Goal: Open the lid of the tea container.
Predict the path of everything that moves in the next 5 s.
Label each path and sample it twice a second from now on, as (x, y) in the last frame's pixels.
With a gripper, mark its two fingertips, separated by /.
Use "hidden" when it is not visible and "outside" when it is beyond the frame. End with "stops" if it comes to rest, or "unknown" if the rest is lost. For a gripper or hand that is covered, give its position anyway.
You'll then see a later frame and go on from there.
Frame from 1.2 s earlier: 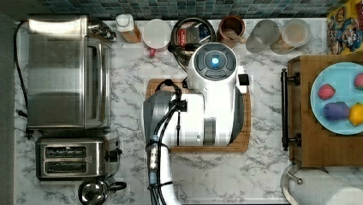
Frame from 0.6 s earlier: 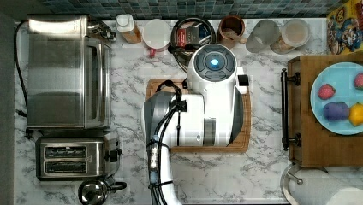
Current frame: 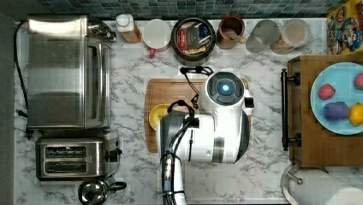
gripper: (214, 118)/(207, 112) (232, 129)/(216, 111) (237, 138)/(220, 119) (234, 128)/(217, 111) (234, 130)/(218, 113) (234, 130)/(218, 113) (228, 132)/(213, 116) (228, 127)/(216, 115) (228, 121)/(220, 112) (229, 121)/(221, 112) (226, 120)/(217, 112)

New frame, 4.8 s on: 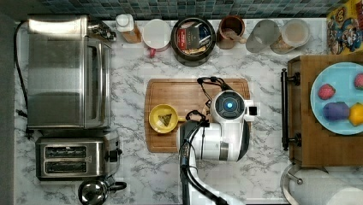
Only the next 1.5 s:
round wooden lid: (216, 118) (211, 115) (199, 118) (197, 119)
gripper: (228, 120)/(220, 112) (221, 117)/(212, 109) (209, 124)/(199, 116) (208, 123)/(197, 115)

